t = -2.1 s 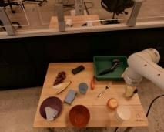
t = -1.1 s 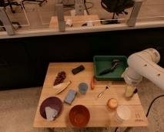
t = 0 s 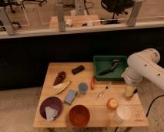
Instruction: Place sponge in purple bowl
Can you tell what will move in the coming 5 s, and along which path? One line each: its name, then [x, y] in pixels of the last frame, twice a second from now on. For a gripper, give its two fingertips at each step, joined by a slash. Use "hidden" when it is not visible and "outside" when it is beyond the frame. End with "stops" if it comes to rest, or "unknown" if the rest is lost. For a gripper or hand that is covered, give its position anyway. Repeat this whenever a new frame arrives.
robot's right gripper: [127, 96]/[122, 77] [127, 96]/[122, 77] [127, 96]/[122, 77] [127, 96]/[122, 77] [127, 95]/[122, 77] [119, 85]/[115, 69] [106, 76]/[99, 62] [104, 76]/[97, 62] [102, 78]/[92, 64] [98, 83]/[84, 71] [96, 83]/[82, 72]

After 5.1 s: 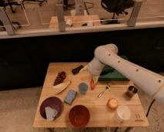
blue sponge: [70, 97] [70, 97] [70, 97] [70, 97] [70, 97] [70, 97] [70, 97] [70, 97] [69, 97] [68, 95] [65, 90]
robot's right gripper: [95, 83]/[80, 73] [85, 88]/[69, 79] [86, 88]/[69, 80] [83, 93]/[66, 86] [80, 96]/[64, 89] [79, 96]/[64, 90] [78, 95]/[64, 89] [78, 96]/[64, 91] [74, 96]/[66, 93] [73, 93]/[65, 90] [71, 88]/[63, 85]

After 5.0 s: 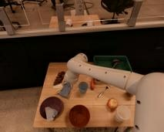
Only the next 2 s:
blue sponge: [65, 90] [59, 98] [51, 105] [48, 108] [49, 110]
robot's right gripper: [71, 88]/[63, 85] [64, 95]/[54, 93] [59, 102]/[44, 101] [54, 104]/[38, 103] [57, 101]/[42, 99]

